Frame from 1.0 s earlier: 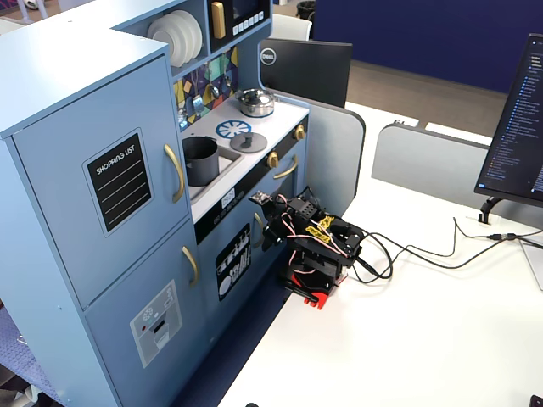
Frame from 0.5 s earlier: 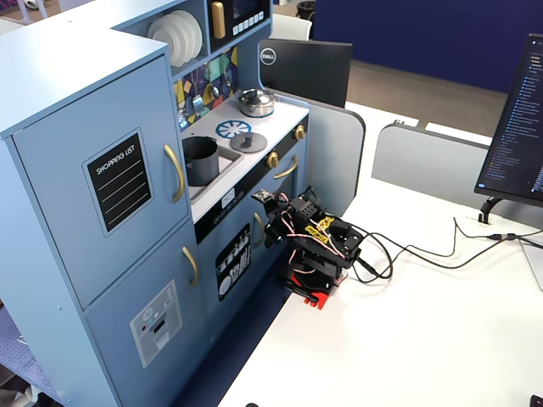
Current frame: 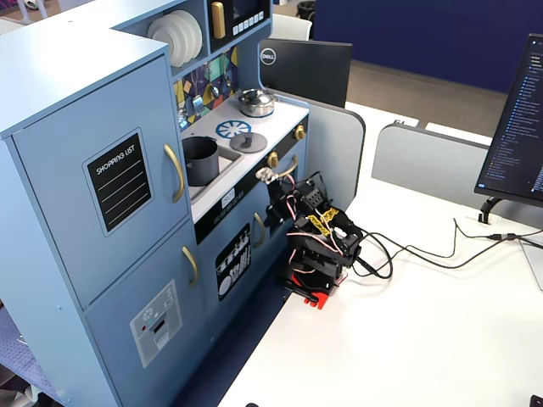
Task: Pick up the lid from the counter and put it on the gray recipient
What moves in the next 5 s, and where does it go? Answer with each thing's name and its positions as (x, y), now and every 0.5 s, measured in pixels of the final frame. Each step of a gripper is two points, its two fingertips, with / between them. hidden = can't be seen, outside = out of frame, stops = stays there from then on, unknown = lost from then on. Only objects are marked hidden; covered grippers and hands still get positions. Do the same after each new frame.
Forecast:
gray round lid: (249, 142) (249, 142) (249, 142) (249, 142) (249, 142) (249, 142) (249, 142) (241, 130) (221, 127) (206, 134) (200, 141)
black robot gripper: (270, 237)/(272, 235) (264, 180)/(271, 176) (248, 139)/(265, 135) (245, 140)/(263, 135) (241, 141)/(258, 137) (236, 141)/(254, 136) (241, 139)/(252, 136) (235, 127)/(243, 124) (217, 124)/(223, 121) (201, 131)/(207, 127) (193, 139)/(199, 134)

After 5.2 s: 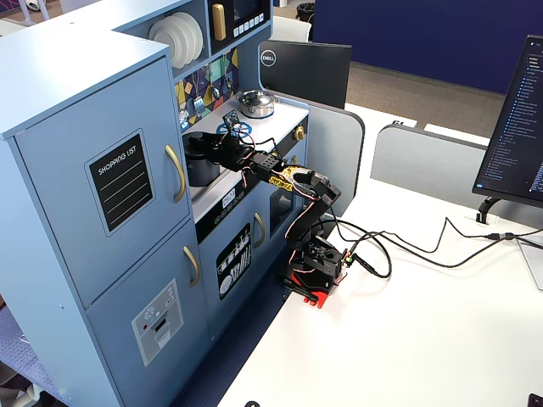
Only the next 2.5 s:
black robot gripper: (190, 142)/(196, 137) (193, 148)/(202, 141) (197, 155)/(207, 146) (214, 177)/(224, 169) (253, 225)/(256, 222) (262, 252)/(265, 250)

